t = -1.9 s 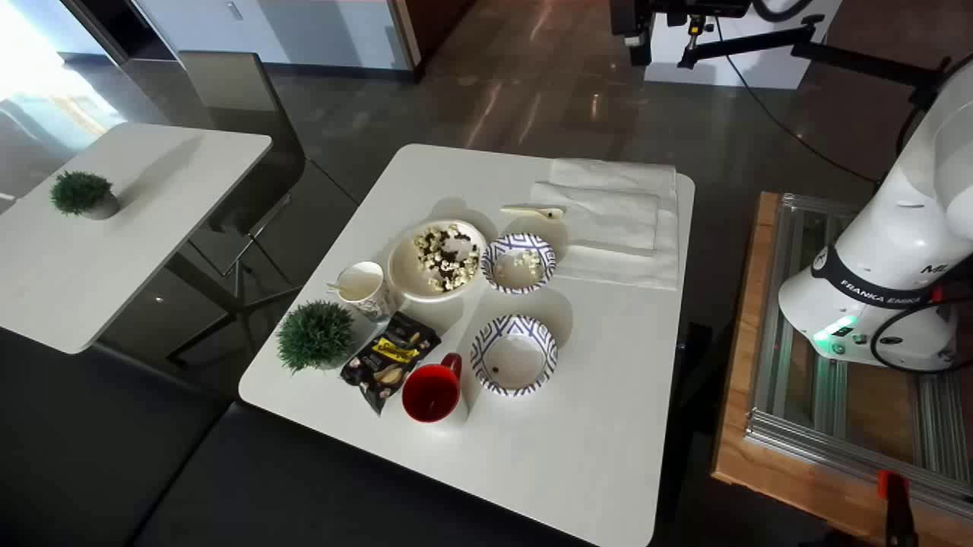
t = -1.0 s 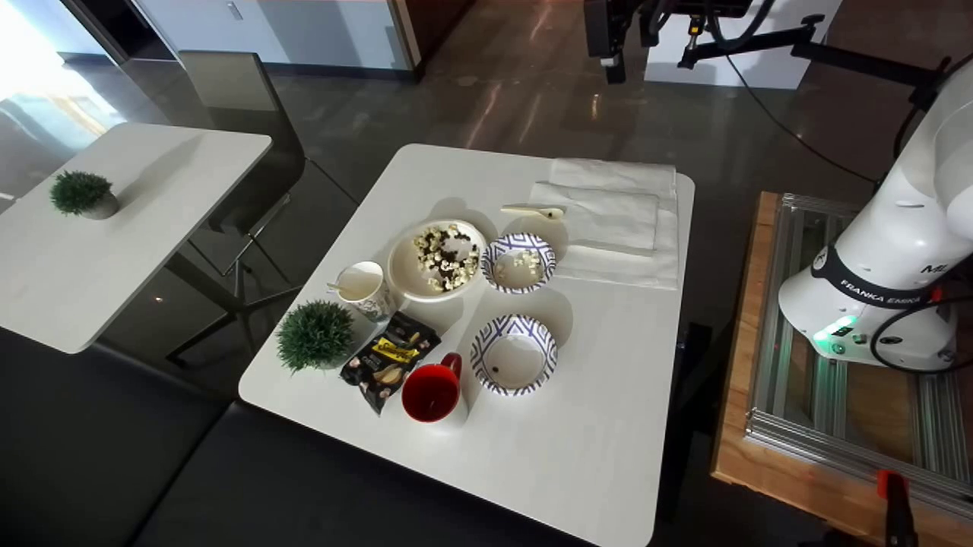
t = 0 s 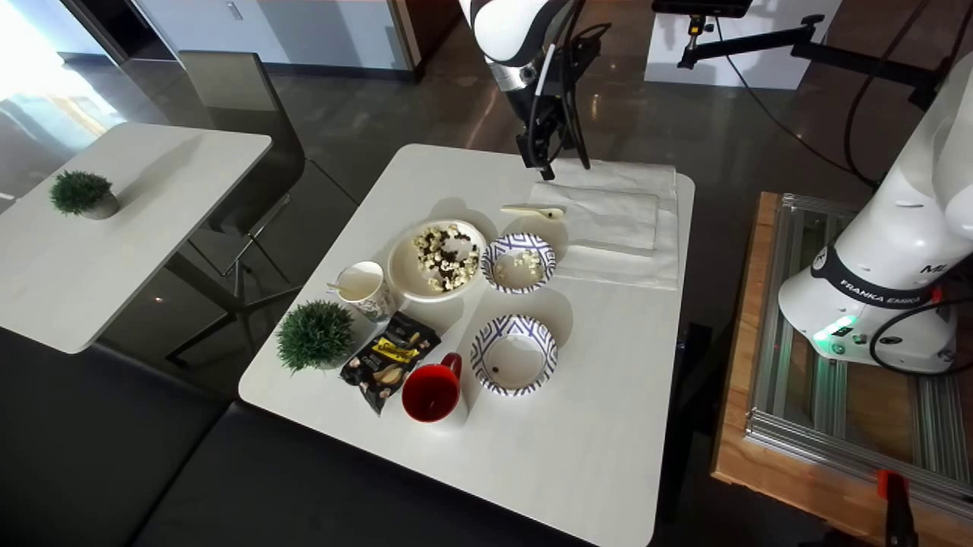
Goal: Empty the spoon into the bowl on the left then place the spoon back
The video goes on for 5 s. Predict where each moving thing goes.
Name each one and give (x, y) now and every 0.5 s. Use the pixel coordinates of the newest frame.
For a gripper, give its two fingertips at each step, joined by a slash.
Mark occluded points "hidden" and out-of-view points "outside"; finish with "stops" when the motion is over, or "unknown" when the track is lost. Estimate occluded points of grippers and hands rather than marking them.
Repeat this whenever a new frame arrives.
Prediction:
cream plastic spoon: (534, 211) (534, 211) (534, 211) (534, 211) (534, 211) (534, 211) (532, 214) (529, 208) (520, 214) (504, 255) (493, 287)
small dark snack piece: (550, 213) (550, 213) (550, 213) (550, 213) (550, 213) (550, 213) (548, 217) (547, 212) (538, 220) (521, 265) (508, 301)
gripper: (570, 148)/(551, 176) (557, 163)/(539, 191) (555, 165)/(537, 193) (549, 181)/(532, 207) (541, 198)/(530, 215) (533, 207)/(527, 216) (533, 210)/(530, 215) (531, 199)/(528, 203) (523, 207)/(520, 211) (500, 249)/(495, 253) (490, 283)/(485, 287)

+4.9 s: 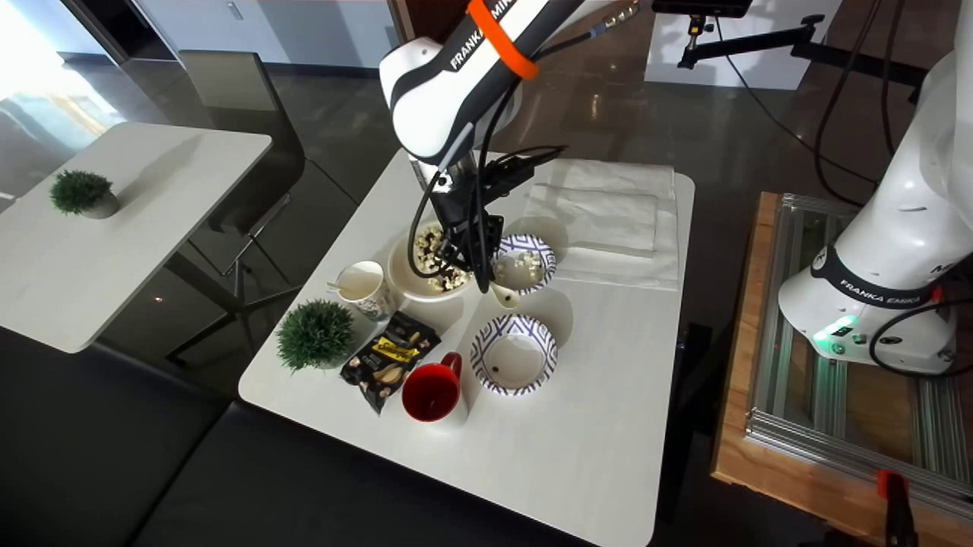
cream plastic spoon: (493, 284) (495, 294) (494, 301) (485, 304) (476, 307) (471, 308) hidden hidden hidden hidden (489, 284)
small dark snack piece: (508, 298) (510, 308) (508, 316) (501, 318) (493, 321) (490, 322) hidden hidden hidden hidden (512, 339)
gripper: (490, 278)/(485, 282) (491, 282)/(486, 286) (490, 306)/(485, 311) (476, 310)/(471, 315) (466, 295)/(460, 300) (467, 295)/(462, 300) (470, 291)/(465, 296) (470, 292)/(465, 297) (467, 292)/(462, 298) (462, 271)/(457, 277) (484, 275)/(480, 281)

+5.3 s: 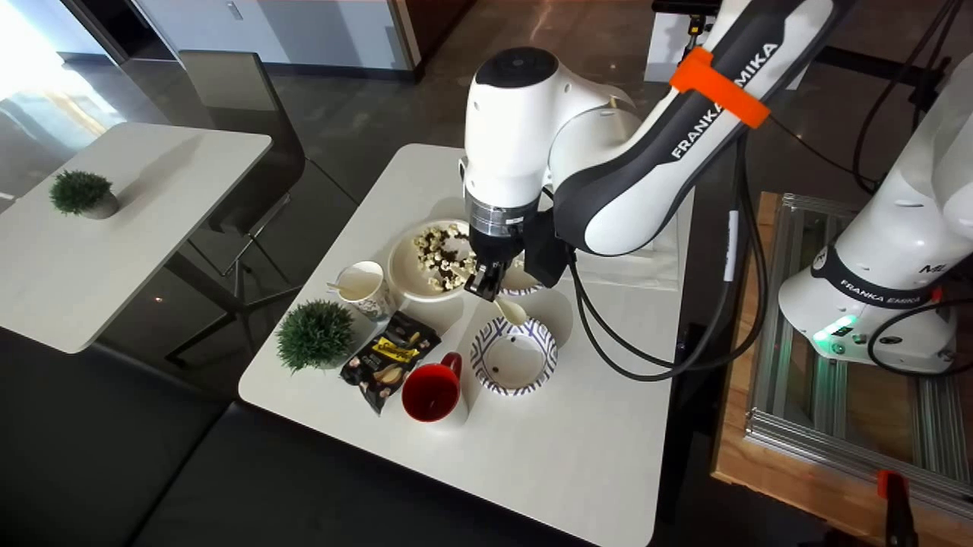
cream plastic spoon: (500, 299) (500, 299) (505, 275) (518, 218) (523, 199) (528, 196) (533, 192) (534, 194) (534, 203) (534, 210) (535, 211)
gripper: (491, 292)/(487, 298) (489, 292)/(486, 298) (495, 267)/(492, 273) (514, 208)/(510, 212) (520, 193)/(517, 197) (530, 188)/(527, 192) (532, 187)/(528, 191) (535, 191)/(531, 194) (536, 203)/(532, 206) (532, 196)/(520, 208) (504, 145)/(476, 167)

